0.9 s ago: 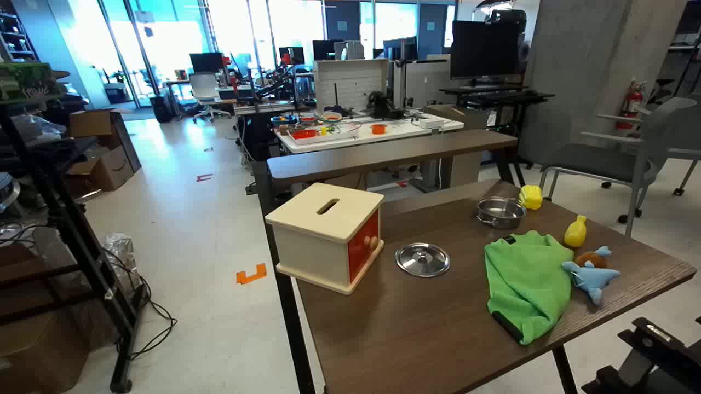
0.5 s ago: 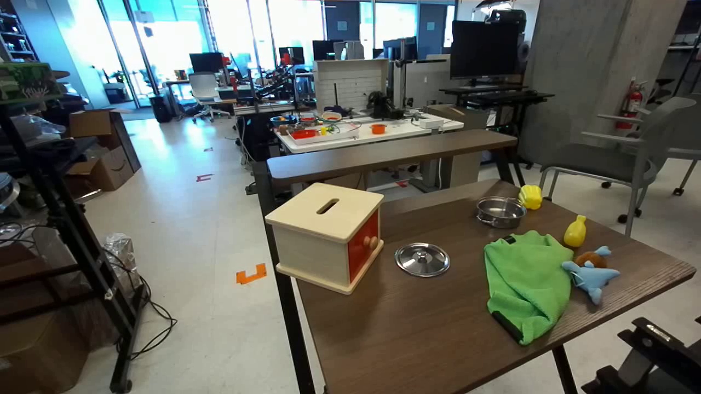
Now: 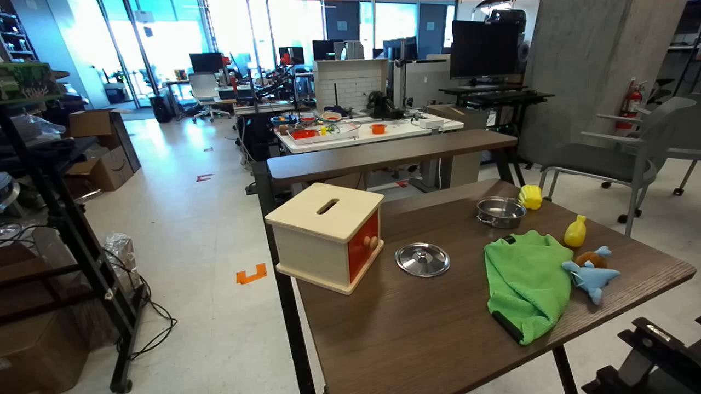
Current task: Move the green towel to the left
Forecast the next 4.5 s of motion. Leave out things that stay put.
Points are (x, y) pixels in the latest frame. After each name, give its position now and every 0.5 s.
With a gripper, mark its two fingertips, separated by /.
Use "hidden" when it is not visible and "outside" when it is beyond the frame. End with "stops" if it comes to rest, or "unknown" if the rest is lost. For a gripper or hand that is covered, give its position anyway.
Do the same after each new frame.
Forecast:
green towel: (528, 285) (528, 285) (528, 285) (528, 285) (526, 287) (511, 298) (462, 318) (419, 335) (386, 348) (370, 358)
round metal lid: (422, 259) (422, 259) (422, 259) (422, 259) (422, 259) (421, 259) (408, 258) (405, 257) hidden hidden
gripper: outside (673, 149)/(636, 157) (606, 214)/(571, 229) (577, 240)/(545, 257) (564, 270)/(534, 292) (542, 284)/(517, 312) (492, 294)/(469, 329) (451, 304)/(425, 343) (425, 320)/(396, 364) (411, 335)/(379, 386)

